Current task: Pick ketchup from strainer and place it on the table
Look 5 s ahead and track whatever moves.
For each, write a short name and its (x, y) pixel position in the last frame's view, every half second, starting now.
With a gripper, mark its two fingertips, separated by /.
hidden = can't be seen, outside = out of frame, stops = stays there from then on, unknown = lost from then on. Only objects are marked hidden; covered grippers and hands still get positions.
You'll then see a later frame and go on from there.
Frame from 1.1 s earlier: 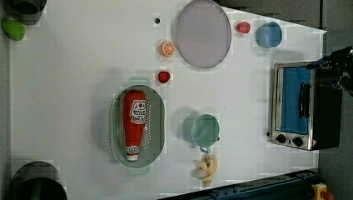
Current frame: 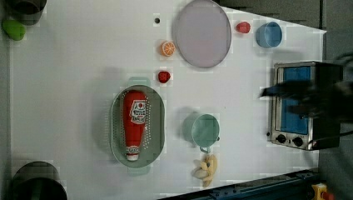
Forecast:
red ketchup bottle: (135, 123) (135, 123) (135, 123) (135, 123) (135, 123) (138, 124) (142, 124) (161, 122) (207, 97) (269, 72) (293, 85)
black robot gripper: (260, 94)/(277, 97) (191, 117)/(210, 119) (145, 129)/(165, 132) (134, 127)/(155, 129) (125, 124)/(146, 125) (127, 118)/(148, 119) (132, 117)/(152, 119) (149, 113)/(171, 116) (195, 87)/(217, 90) (258, 64)/(278, 67) (284, 78)/(301, 81)

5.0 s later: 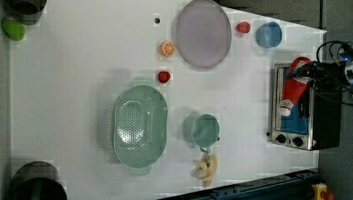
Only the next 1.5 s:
red ketchup bottle: (295, 85) (264, 95) (240, 102) (227, 108)
black robot gripper: (287, 77)/(304, 80) (256, 87)/(272, 90) (232, 95)/(246, 98) (230, 94)/(246, 97)

